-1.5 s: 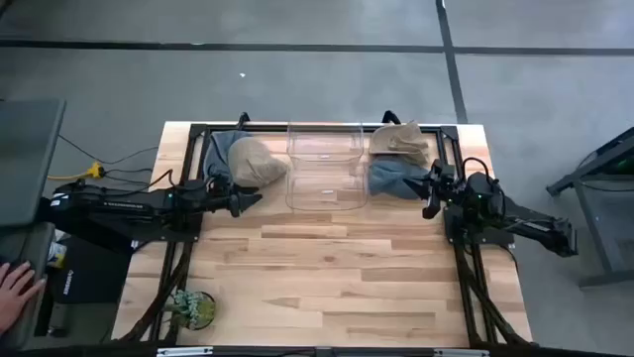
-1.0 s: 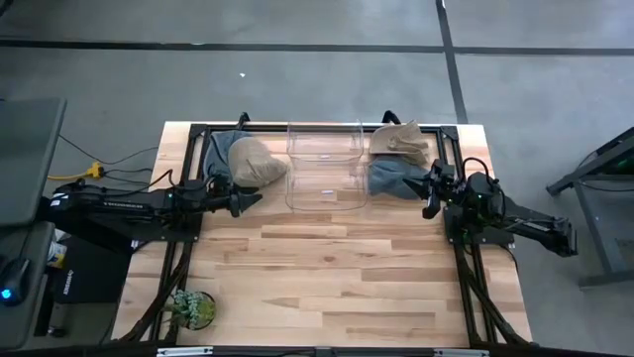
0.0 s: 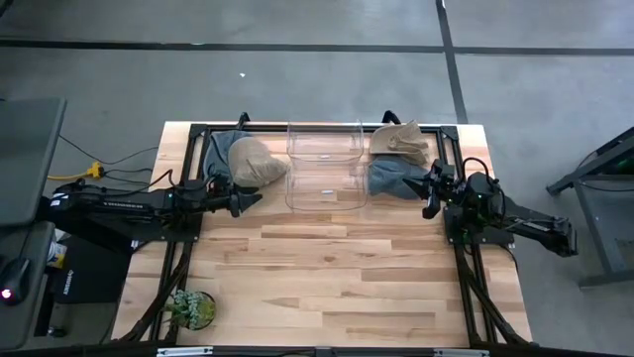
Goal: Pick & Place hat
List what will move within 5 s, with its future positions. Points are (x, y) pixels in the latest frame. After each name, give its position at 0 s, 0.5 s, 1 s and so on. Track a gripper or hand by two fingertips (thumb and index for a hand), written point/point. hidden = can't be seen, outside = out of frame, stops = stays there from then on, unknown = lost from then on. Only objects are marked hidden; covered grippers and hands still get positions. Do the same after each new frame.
robot's left gripper: (259, 190)/(263, 196) (259, 190)/(263, 196) (259, 190)/(263, 196) (259, 190)/(263, 196) (259, 187)/(262, 193) (259, 182)/(262, 189) (253, 168)/(257, 176) (243, 155)/(254, 164) (244, 169)/(258, 180) (244, 177)/(255, 191) (255, 189)/(267, 203)

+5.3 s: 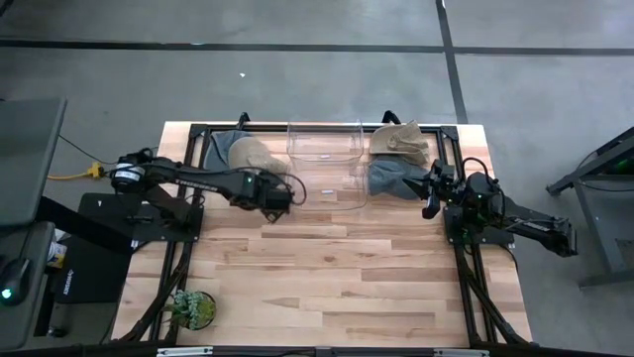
robot's left gripper: (255, 185)/(268, 198) (251, 172)/(269, 174) (255, 168)/(270, 159) (251, 170)/(266, 159) (256, 176)/(277, 164) (247, 165)/(267, 152) (245, 173)/(265, 159) (248, 172)/(263, 161) (253, 165)/(258, 162) (255, 163)/(256, 163) (252, 164)/(252, 164)

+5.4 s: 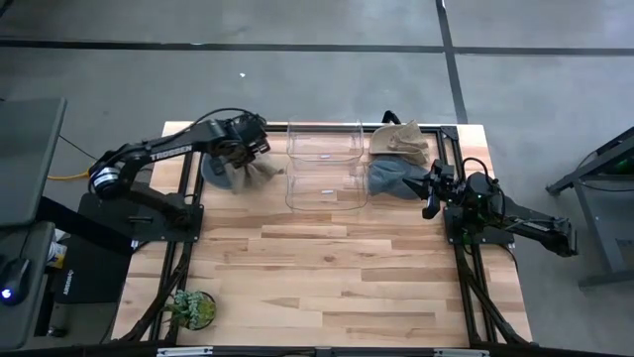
beige cap: (252, 163) (251, 157) (264, 143) (278, 130) (300, 124) (318, 126) (322, 135) (319, 139) (320, 142) (323, 143) (325, 143)
hand on the left: outside outside outside outside outside (288, 353)/(283, 339) (298, 351)/(295, 337) (299, 352)/(296, 338) (302, 352)/(299, 338) stops
robot's left gripper: (248, 160)/(248, 160) (248, 153)/(248, 153) (254, 135)/(254, 135) (269, 122)/(269, 122) (296, 116)/(296, 116) (318, 112)/(318, 112) (322, 126)/(322, 126) (320, 134)/(320, 134) (322, 136)/(322, 136) (329, 139)/(329, 139) (329, 139)/(330, 141)

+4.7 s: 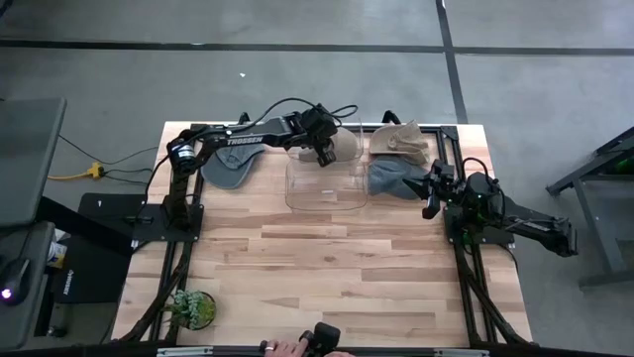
hand on the left: (306, 353)/(305, 338) (301, 353)/(299, 337) (295, 353)/(292, 335) (291, 355)/(284, 343) outside outside outside outside outside outside outside
robot's left gripper: (329, 139)/(329, 139) (326, 137)/(330, 142) (318, 131)/(325, 140) (315, 127)/(324, 135) (305, 130)/(315, 137) (280, 146)/(291, 151) (250, 163)/(262, 166) (242, 167)/(260, 171) (240, 158)/(259, 163) stops

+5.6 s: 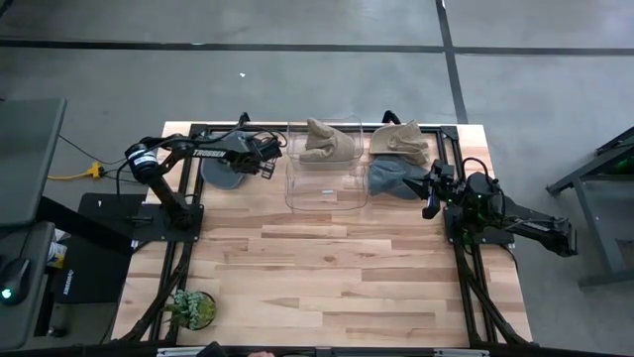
blue denim cap: (229, 159) (229, 159) (240, 139) (252, 119) (266, 104) (279, 101) (288, 99) (297, 98) (302, 99) stops
robot's left gripper: (246, 163)/(249, 164) (247, 160)/(247, 160) (242, 141)/(242, 141) (244, 122)/(244, 122) (254, 107)/(254, 107) (260, 103)/(260, 103) (265, 103)/(265, 103) (280, 102)/(280, 102) (284, 105)/(284, 105) (284, 106)/(284, 106) (287, 111)/(287, 111)
robot's right gripper: (402, 180)/(402, 180) (402, 180)/(402, 180) (402, 180)/(402, 180) (402, 180)/(402, 180) (402, 180)/(402, 180) (402, 180)/(402, 180) (408, 168)/(408, 168) (383, 136)/(386, 129) (327, 103)/(337, 95) (306, 89)/(319, 83) (306, 88)/(317, 83)

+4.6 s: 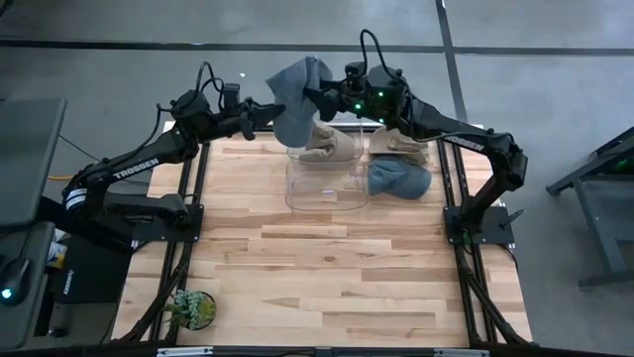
blue denim cap: (300, 100) (301, 103) (300, 105) (299, 106) (302, 107) (311, 117) (315, 139) (318, 162) (324, 175) (327, 180) (326, 182)
robot's left gripper: (285, 108)/(285, 108) (287, 111)/(287, 111) (287, 111)/(287, 111) (287, 110)/(287, 110) (285, 108)/(285, 112) (251, 96)/(256, 101) (248, 105)/(254, 108) stops
robot's right gripper: (305, 90)/(318, 83) (307, 89)/(317, 84) (310, 90)/(312, 89) (310, 89)/(311, 89) (310, 90)/(311, 90) (312, 99)/(312, 99) (319, 125)/(319, 125) (313, 156)/(313, 156) (312, 171)/(312, 171) (314, 179)/(314, 179) (312, 187)/(312, 187)

